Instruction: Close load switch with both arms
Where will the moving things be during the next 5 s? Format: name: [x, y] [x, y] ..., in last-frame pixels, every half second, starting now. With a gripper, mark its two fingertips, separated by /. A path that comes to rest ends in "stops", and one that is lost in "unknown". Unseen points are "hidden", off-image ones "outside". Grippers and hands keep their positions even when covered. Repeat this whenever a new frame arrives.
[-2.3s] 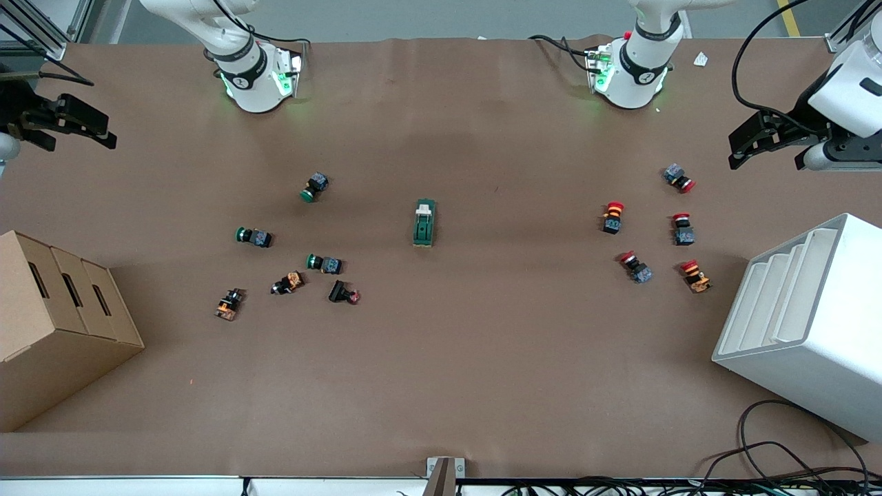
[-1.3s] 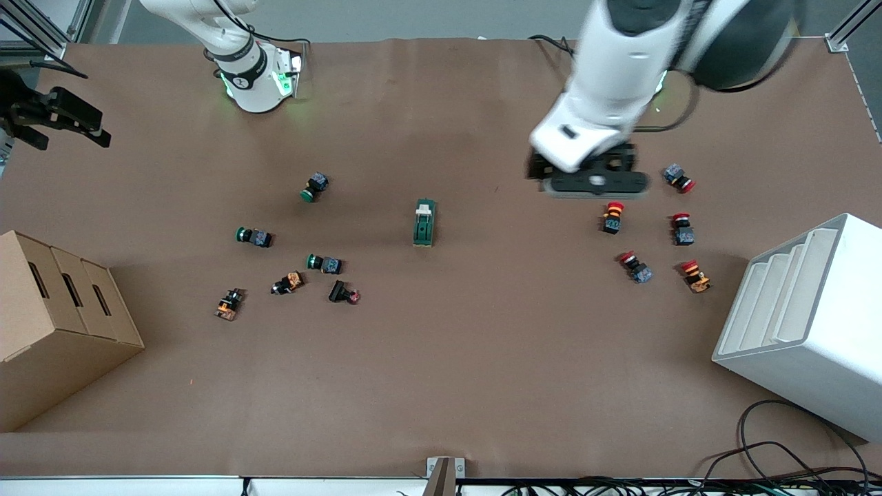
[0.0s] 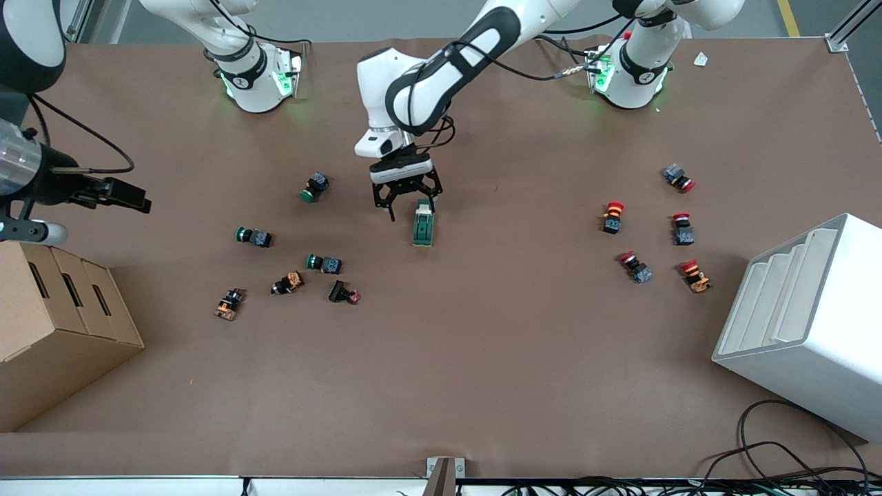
robot's right gripper: [97, 204]/[146, 207] [160, 211]/[203, 222] [248, 222]/[286, 240] [354, 228]/[388, 247] [407, 202]/[437, 219] [418, 199]/[447, 216] [424, 203]/[453, 220] [423, 213]/[451, 232] [422, 233]/[450, 253] [422, 236]/[450, 254] [423, 245]/[450, 263]

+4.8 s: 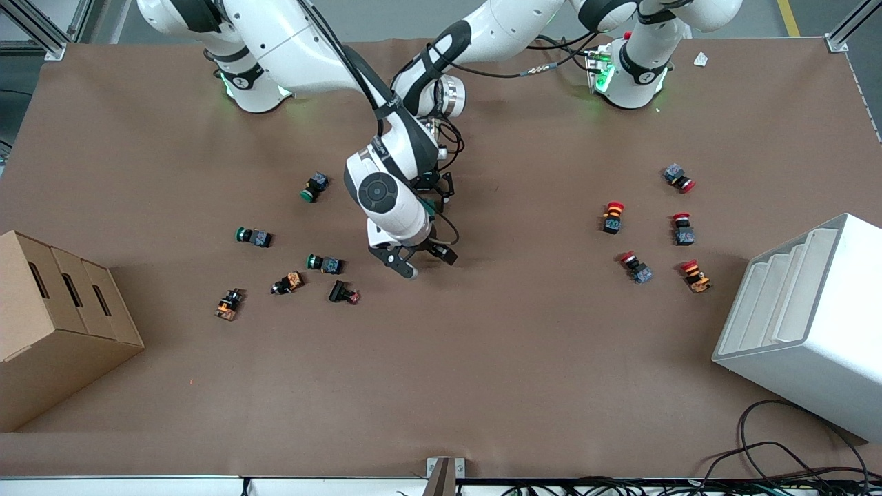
robot's left gripper: [408, 214]/[441, 214] [408, 214]/[441, 214] [407, 216]/[440, 215] [403, 222]/[437, 216] [404, 231]/[445, 222] [503, 263]/[554, 255] [649, 283]/[706, 272] [711, 254]/[771, 250] [716, 181]/[774, 182] [706, 153]/[763, 154] [717, 158]/[774, 159]
robot's right gripper: [422, 241]/[450, 259] [423, 248]/[451, 265] [383, 270]/[414, 285] [226, 277]/[267, 280] [120, 244]/[167, 241] [63, 234]/[114, 232] [71, 226]/[120, 224] [72, 217]/[121, 218] [66, 179]/[116, 179] [66, 141]/[116, 141] [50, 137]/[102, 137]

